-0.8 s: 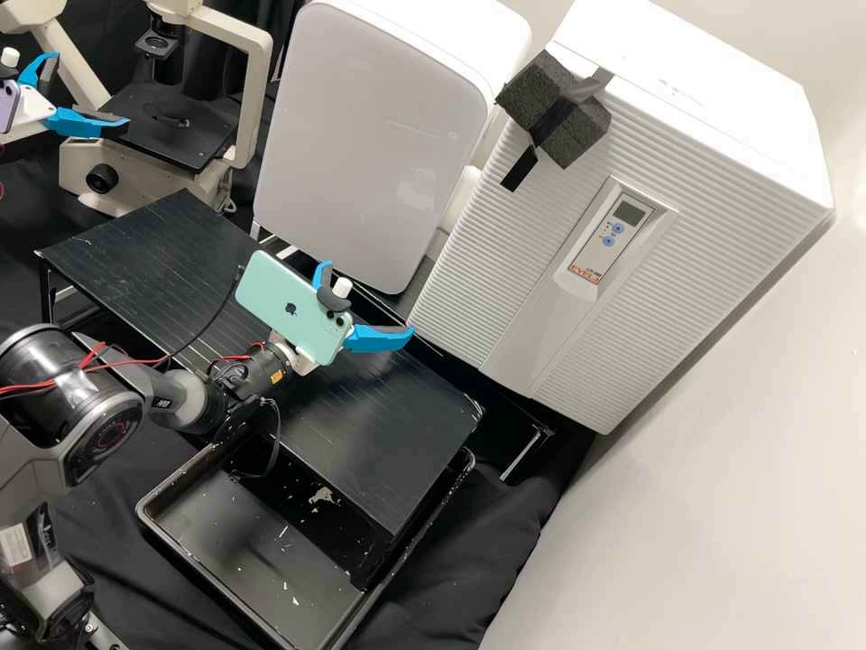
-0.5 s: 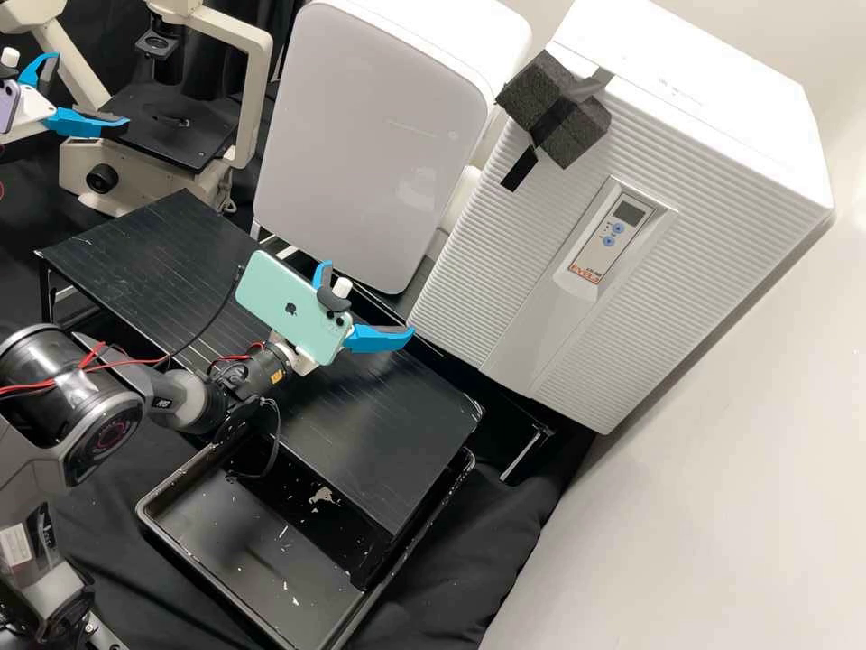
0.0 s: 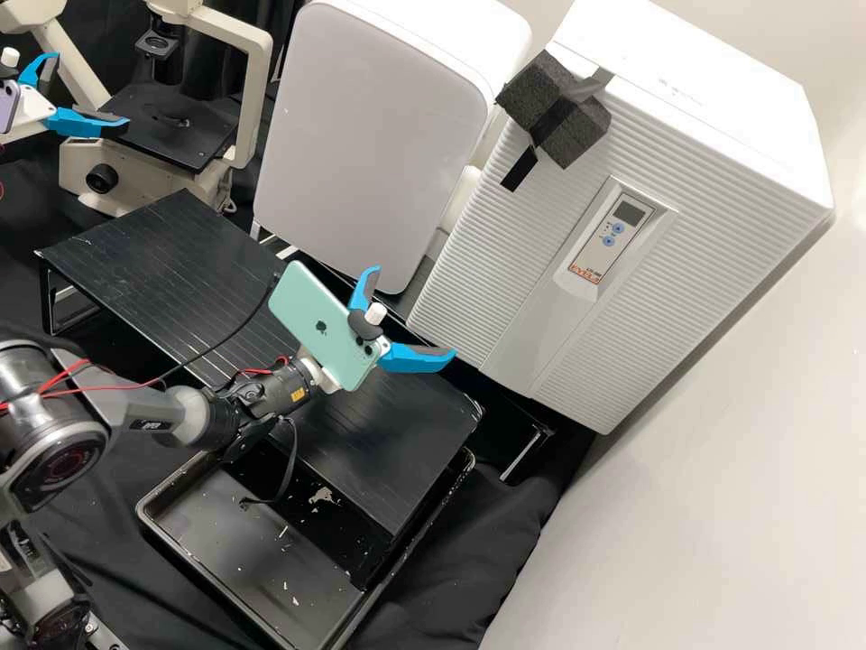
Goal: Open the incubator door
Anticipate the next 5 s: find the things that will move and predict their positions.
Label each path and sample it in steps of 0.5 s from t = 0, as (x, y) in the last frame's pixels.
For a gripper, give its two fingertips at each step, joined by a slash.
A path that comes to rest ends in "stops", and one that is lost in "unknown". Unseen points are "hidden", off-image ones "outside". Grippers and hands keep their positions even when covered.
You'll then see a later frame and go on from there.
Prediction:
white ribbed incubator door: (605, 246) (605, 246) (605, 246) (605, 246) (605, 246) (605, 246) (605, 246) (605, 246) (605, 246) (604, 252) (604, 271)
right gripper: (377, 267)/(455, 352) (409, 228)/(487, 318) (440, 189)/(520, 283) (457, 191)/(534, 284) (467, 198)/(537, 292) (468, 198)/(533, 275) (468, 198)/(522, 258) (468, 199)/(512, 243) (467, 200)/(508, 240) (462, 210)/(500, 245) (455, 253)/(480, 287)

